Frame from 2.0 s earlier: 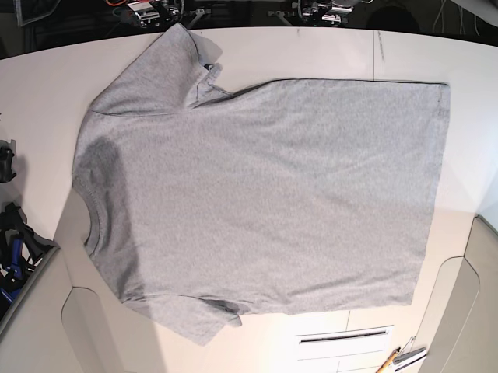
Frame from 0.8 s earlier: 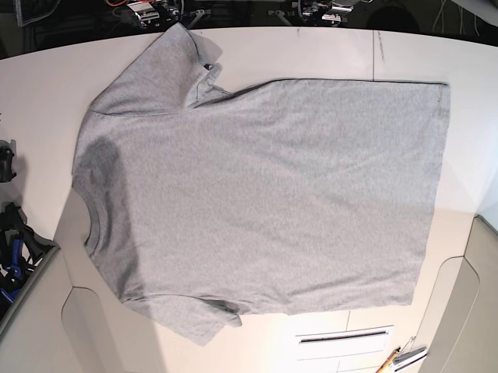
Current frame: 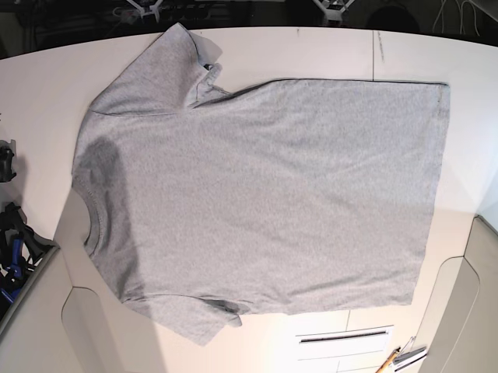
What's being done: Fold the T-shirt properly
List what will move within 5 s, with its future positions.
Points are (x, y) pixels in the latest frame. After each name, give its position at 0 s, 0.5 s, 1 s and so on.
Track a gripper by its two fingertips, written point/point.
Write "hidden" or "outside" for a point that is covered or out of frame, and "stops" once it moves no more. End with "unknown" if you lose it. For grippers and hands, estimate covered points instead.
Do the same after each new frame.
robot's left gripper: (309, 4)/(309, 4) outside outside (390, 7)/(389, 6) (415, 40)/(415, 40) (417, 49)/(416, 49) (417, 52)/(417, 51) (418, 54)/(417, 53) (417, 53)/(417, 52) (417, 53)/(417, 53) (418, 58)/(418, 58)
robot's right gripper: outside outside outside (90, 64)/(89, 64) (68, 111)/(68, 111) (43, 103)/(43, 103) (40, 105)/(32, 87) (59, 107)/(46, 88) (85, 119)/(72, 101) (116, 128)/(102, 112) (111, 118)/(110, 117)

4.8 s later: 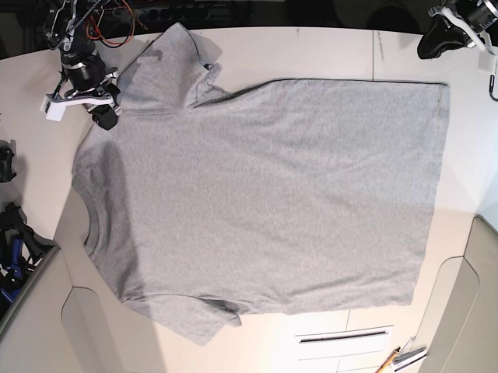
grey T-shirt: (254, 193) (254, 193) (254, 193) (254, 193) (254, 193) (254, 193) (254, 191) (252, 173) (252, 154) (254, 158) (253, 171)
robot's left gripper: (418, 55)/(417, 55) (419, 75)/(418, 75) (429, 112)/(415, 105) (466, 116)/(456, 118) (463, 98)/(457, 103) (439, 95)/(433, 99) (436, 96)/(435, 96) (454, 94)/(453, 94) (472, 60)/(471, 60) (477, 99)/(476, 99) (465, 122)/(464, 122)
robot's right gripper: (111, 118)/(110, 117) (111, 118)/(110, 117) (111, 118)/(110, 117) (111, 118)/(110, 117) (111, 118)/(110, 117) (111, 118)/(110, 117) (109, 119)/(108, 118) (96, 100)/(94, 99) (79, 60)/(78, 60) (75, 89)/(74, 89) (96, 139)/(95, 139)

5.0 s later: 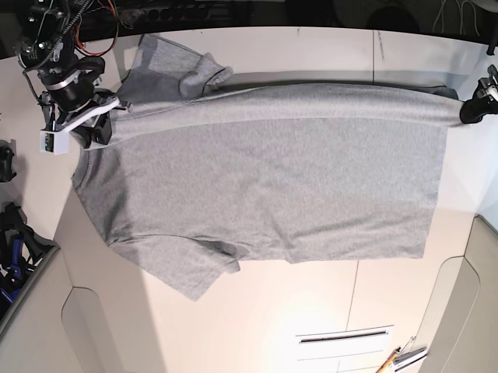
robot's left gripper: (465, 122)/(464, 122) (470, 138)/(468, 138) (470, 142)/(469, 142) (475, 142)/(465, 141) (475, 142)/(465, 141) (475, 142)/(465, 141) (475, 143)/(465, 143) (475, 143)/(465, 142) (475, 143)/(464, 142) (475, 142)/(464, 142) (467, 144)/(467, 144)
robot's right gripper: (96, 139)/(95, 139) (91, 138)/(89, 137) (90, 151)/(88, 150) (92, 159)/(77, 154) (86, 127)/(70, 124) (136, 74)/(122, 71) (162, 72)/(155, 70) (176, 118)/(175, 118) (194, 193)/(193, 193) (183, 226)/(170, 228) (128, 198)/(128, 198)

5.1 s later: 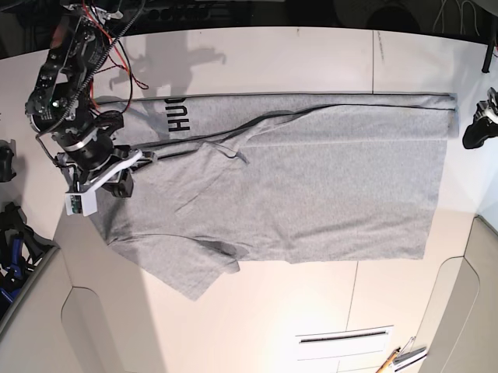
grey T-shirt: (255, 180) (256, 180) (257, 180) (256, 169) (252, 145) (255, 136) stops
robot's left gripper: (465, 149)/(464, 149) (422, 133)/(421, 133) (425, 130)/(425, 130) (424, 104)/(424, 104) (423, 76)/(422, 76) (427, 61)/(426, 61) (453, 79)/(453, 78) (469, 99)/(460, 97) (469, 99)/(461, 97) (471, 111)/(462, 109) (484, 170)/(469, 167)
robot's right gripper: (118, 191)/(118, 191) (86, 141)/(85, 141) (86, 122)/(85, 122) (87, 94)/(86, 94) (86, 63)/(85, 63) (84, 61)/(84, 61) (77, 77)/(76, 77) (48, 195)/(22, 194) (74, 202)/(59, 195) (119, 184)/(108, 182) (111, 178)/(110, 178)

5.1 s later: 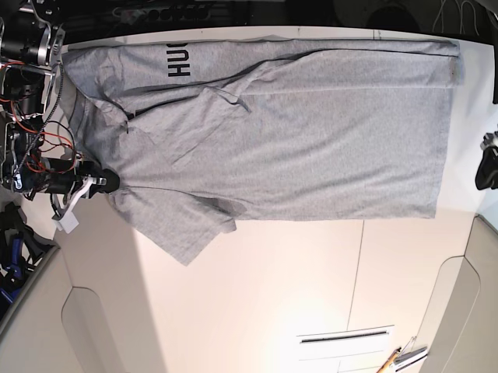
grey T-shirt: (256, 134) (256, 134) (255, 134) (256, 134) (254, 133) (247, 125) (243, 118) (240, 108) stops
robot's left gripper: (488, 189)/(472, 187) (451, 205)/(441, 215) (427, 208)/(418, 218) (435, 216)/(434, 217) (439, 220)/(439, 221) (454, 181)/(453, 181) (450, 148)/(449, 148) (442, 143)/(441, 143) (447, 149)/(437, 149) (476, 175)/(466, 174) (477, 175)/(467, 175)
robot's right gripper: (111, 179)/(110, 178) (111, 179)/(110, 178) (111, 179)/(110, 179) (111, 179)/(110, 179) (88, 208)/(88, 207) (96, 150)/(95, 150) (92, 148)/(92, 148) (88, 120)/(87, 120) (94, 120)/(81, 122) (83, 174)/(68, 179) (133, 207)/(115, 208)

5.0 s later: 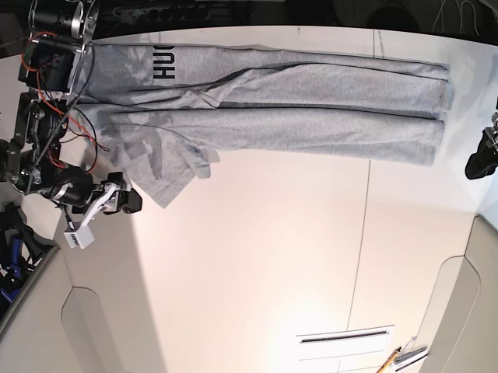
grey T-shirt: (239, 106) (239, 106) (243, 103) (249, 101) (249, 101) (249, 101) (249, 101) (249, 101) (249, 101) (248, 102) (247, 105)
robot's left gripper: (477, 175)/(467, 175) (477, 175)/(467, 175) (473, 171)/(463, 171) (472, 171)/(462, 171) (477, 172)/(466, 172) (464, 129)/(451, 128) (464, 118)/(451, 120) (441, 119)/(431, 123) (436, 122)/(426, 125) (431, 131)/(430, 132) (415, 153)/(414, 153)
robot's right gripper: (133, 207)/(115, 208) (159, 188)/(159, 188) (165, 176)/(165, 177) (205, 95)/(205, 95) (218, 95)/(198, 110) (127, 146)/(104, 152) (84, 151)/(62, 153) (85, 152)/(63, 155) (86, 152)/(63, 155) (86, 152)/(63, 155) (80, 149)/(58, 151)

